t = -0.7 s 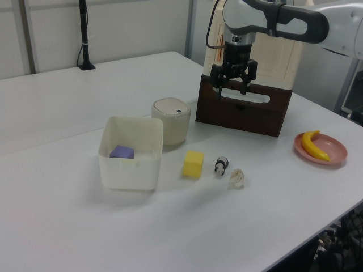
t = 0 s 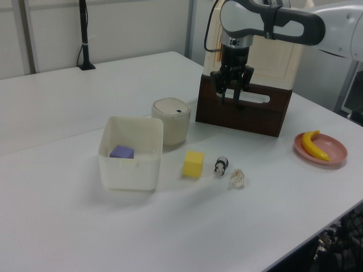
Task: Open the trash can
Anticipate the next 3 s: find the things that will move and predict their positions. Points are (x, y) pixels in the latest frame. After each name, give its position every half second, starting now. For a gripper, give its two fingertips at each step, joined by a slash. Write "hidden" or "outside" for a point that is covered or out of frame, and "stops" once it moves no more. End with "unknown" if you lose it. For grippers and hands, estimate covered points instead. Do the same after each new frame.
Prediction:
gripper: (236, 100)/(221, 103) (215, 103)/(215, 103) (184, 100)/(184, 100) (176, 109)/(176, 109) (181, 96)/(180, 96) (217, 91)/(200, 94) (234, 95)/(212, 100)

